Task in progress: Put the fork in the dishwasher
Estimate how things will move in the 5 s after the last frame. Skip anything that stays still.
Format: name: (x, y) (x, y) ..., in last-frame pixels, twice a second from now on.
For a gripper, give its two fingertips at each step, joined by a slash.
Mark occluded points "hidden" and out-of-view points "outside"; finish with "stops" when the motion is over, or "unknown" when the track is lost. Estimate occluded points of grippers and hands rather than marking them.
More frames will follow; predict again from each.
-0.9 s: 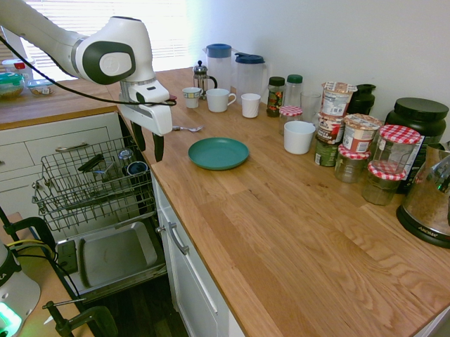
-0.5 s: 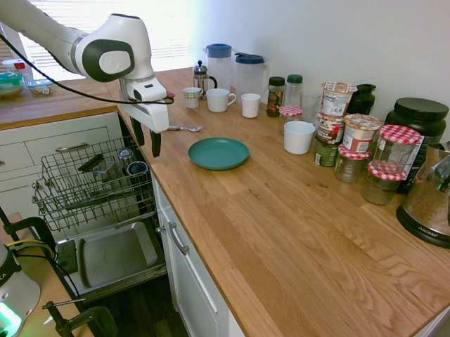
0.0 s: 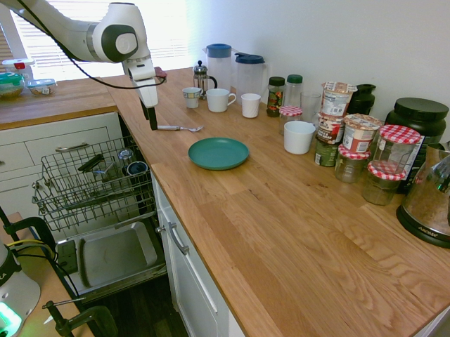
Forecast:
silver fork: (179, 128) (179, 128) (179, 128) (179, 128) (179, 128) (178, 129) (178, 130) (167, 122) (150, 110) (105, 121) (93, 135)
gripper: (154, 129)/(148, 120) (171, 124)/(169, 114) (178, 132)/(180, 123) (178, 133)/(179, 125) (178, 134)/(180, 125) (180, 132)/(181, 127) (181, 131)/(181, 128) (183, 126)/(183, 126) (151, 109)/(151, 108) (107, 120)/(107, 120) (102, 131)/(102, 131)

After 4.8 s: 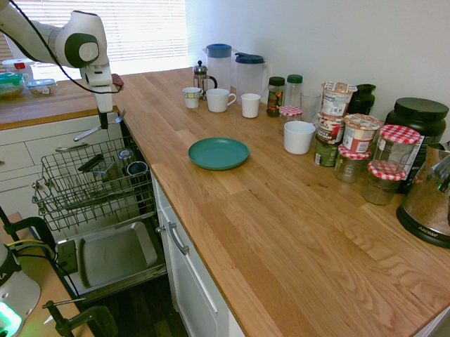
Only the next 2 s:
silver fork: (100, 128) (83, 146) (84, 168) (87, 190) (90, 193)
gripper: (105, 125)/(105, 125) (89, 143)/(89, 142) (82, 172)/(82, 171) (88, 188)/(88, 188) (91, 189)/(91, 189)

